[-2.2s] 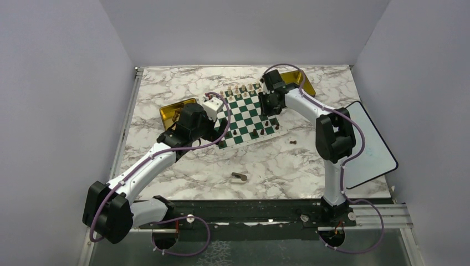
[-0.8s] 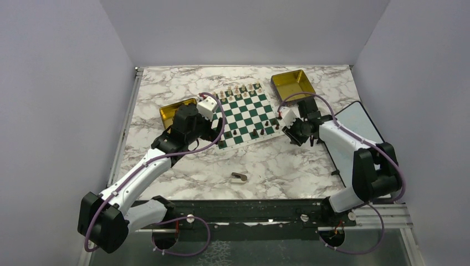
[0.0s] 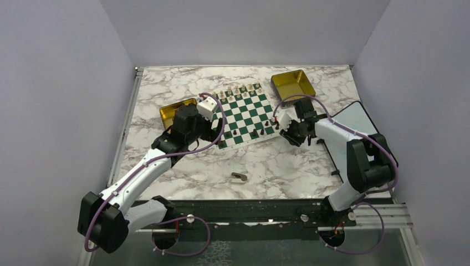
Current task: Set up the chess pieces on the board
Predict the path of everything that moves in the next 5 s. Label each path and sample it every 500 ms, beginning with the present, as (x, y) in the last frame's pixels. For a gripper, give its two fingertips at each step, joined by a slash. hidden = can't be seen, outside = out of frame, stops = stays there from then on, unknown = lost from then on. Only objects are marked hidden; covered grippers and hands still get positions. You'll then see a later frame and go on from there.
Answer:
small dark chess pawn: hidden hidden hidden hidden hidden hidden (277, 134) (270, 133) (265, 133) stops
robot's left gripper: (205, 120)/(223, 130) (205, 120)/(224, 130) (205, 120)/(224, 129) (207, 122)/(226, 130) (207, 122)/(226, 130) (207, 122)/(226, 130) (223, 128)/(237, 134) (242, 127)/(249, 128) (257, 130)/(264, 129) (264, 130)/(267, 130) (266, 130)/(266, 130)
robot's right gripper: (291, 143)/(293, 138) (292, 144)/(294, 140) (292, 144)/(294, 140) (292, 144)/(295, 140) (293, 144)/(296, 140) (293, 144)/(295, 141) (284, 135)/(285, 132) (268, 136)/(268, 133) (265, 133)/(266, 130) (265, 134)/(266, 131) (266, 140)/(269, 131)

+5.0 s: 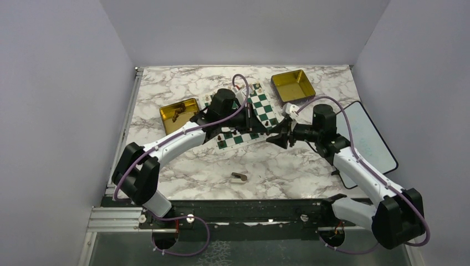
small dark chess pawn: (267, 132) (261, 123) hidden hidden hidden hidden hidden hidden hidden hidden (243, 130)
robot's left gripper: (266, 130)/(266, 130) (256, 117)/(257, 117) (241, 127)/(242, 127) (243, 125)/(244, 125) (243, 127)/(244, 127) (245, 128)/(246, 129) (245, 128)/(245, 128) (244, 128)/(245, 128) (243, 128)/(244, 128) (242, 128)/(246, 129) (241, 120)/(248, 121)
robot's right gripper: (266, 139)/(269, 131) (271, 138)/(283, 121) (278, 126)/(295, 123) (280, 129)/(298, 127) (280, 131)/(298, 129) stops

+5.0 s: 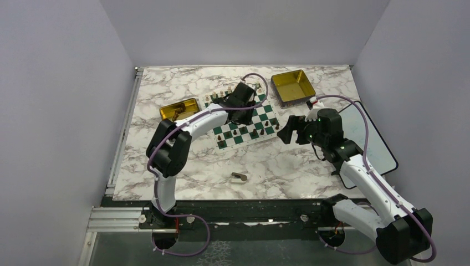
dark brown chess piece: (175, 117) hidden (175, 117) (175, 117) (175, 117) (175, 117) (175, 117) (176, 115) (178, 112) (200, 113) (241, 134)
robot's left gripper: (241, 119)/(248, 121) (208, 100)/(215, 100) (170, 109)/(176, 108) (169, 115)/(174, 115) (172, 113)/(176, 113) (173, 115)/(176, 115) (173, 116)/(177, 115) (175, 117)/(177, 117) (179, 109)/(180, 109) (204, 109)/(206, 109) (244, 131)/(245, 131)
robot's right gripper: (278, 133)/(296, 131) (279, 131)/(297, 130) (279, 132)/(297, 130) (278, 132)/(295, 130) (278, 132)/(295, 130) (278, 132)/(295, 130) (279, 132)/(296, 129) (279, 131)/(296, 128) (280, 130)/(296, 127) (274, 130)/(286, 122) (266, 134)/(274, 119)

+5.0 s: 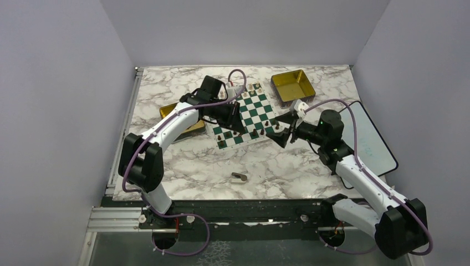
dark brown chess piece: (242, 134) (248, 141) (251, 145) (252, 143) (254, 132) (257, 130) (258, 130) (254, 129) (243, 126) (239, 135) (239, 137)
robot's left gripper: (244, 131)/(245, 131) (252, 139)/(253, 139) (255, 143)/(256, 143) (254, 142)/(257, 143) (251, 123)/(257, 124) (252, 125)/(257, 124) (256, 126)/(257, 125) (251, 125)/(252, 125) (243, 124)/(244, 124) (240, 133)/(241, 133) (239, 136)/(240, 136)
robot's right gripper: (266, 134)/(274, 119) (257, 143)/(259, 128) (252, 148)/(251, 137) (253, 146)/(253, 142) (255, 135)/(257, 132) (257, 130)/(258, 128) (257, 129)/(259, 127) (258, 138)/(270, 123) (271, 135)/(288, 124) (280, 135)/(299, 125) (280, 135)/(299, 126)

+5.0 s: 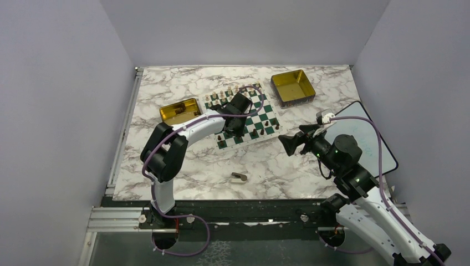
robot's left gripper: (239, 136)/(240, 136) (238, 136)/(239, 137) (236, 136)/(241, 138) (238, 129)/(244, 130) (209, 107)/(216, 108) (182, 110)/(187, 109) (187, 118)/(192, 117) (190, 118)/(195, 118) (191, 118)/(197, 118) (192, 118)/(195, 118) (188, 119)/(192, 119)

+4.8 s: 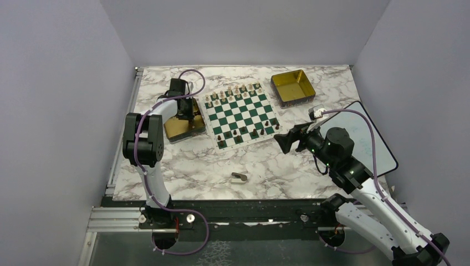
tall dark brown chess piece: (191, 123) (190, 122) (192, 117) (201, 110) (211, 109) (216, 110) (223, 117) (224, 121) (226, 122) (230, 126) (234, 132)
robot's left gripper: (189, 119)/(192, 119) (188, 120)/(191, 119) (191, 113)/(193, 112) (201, 99)/(202, 98) (209, 101)/(210, 100) (215, 99)/(216, 98) (222, 109)/(222, 107) (225, 112)/(225, 111) (226, 113)/(226, 112) (226, 113)/(226, 112) (215, 106)/(216, 106)
robot's right gripper: (275, 135)/(293, 126) (276, 134)/(294, 126) (274, 131)/(291, 126) (262, 118)/(276, 115) (240, 117)/(252, 109) (235, 120)/(239, 108) (228, 125)/(229, 114) (224, 130)/(224, 120) (224, 130)/(223, 121) (225, 129)/(225, 128) (236, 127)/(237, 126)

